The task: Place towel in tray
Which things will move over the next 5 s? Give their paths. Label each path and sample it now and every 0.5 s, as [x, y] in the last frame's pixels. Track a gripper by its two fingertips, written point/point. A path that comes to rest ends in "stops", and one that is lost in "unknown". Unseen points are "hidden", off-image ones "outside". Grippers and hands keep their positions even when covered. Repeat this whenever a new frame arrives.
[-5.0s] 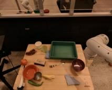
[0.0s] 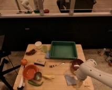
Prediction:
gray towel: [72, 81] [71, 80] [71, 78] [70, 77] [70, 76] [70, 75] [69, 74] [69, 73] [69, 71] [68, 70] [68, 69]
robot's right gripper: [77, 86]/[74, 72] [76, 88]/[72, 74] [75, 89]/[72, 76] [74, 88]/[72, 78] [74, 87]/[72, 80] [74, 85]/[73, 82] [74, 83]/[74, 82] [74, 82]/[74, 81] [74, 79]/[73, 77] [72, 75]/[71, 74] [69, 70]/[69, 69]

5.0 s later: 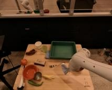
gray towel: [68, 69] [67, 67] [67, 65] [67, 63] [66, 61] [66, 59] [65, 57] [65, 55] [65, 53] [64, 52] [64, 50]
robot's right gripper: [69, 70]/[69, 69] [67, 67]/[67, 66] [66, 63]/[65, 62] [65, 60]/[64, 59] [64, 57]/[63, 56] [63, 54]/[62, 54] [62, 52]/[62, 52] [62, 51]/[62, 51] [62, 51]/[62, 50] [63, 50]/[63, 50] [64, 51]/[64, 50]

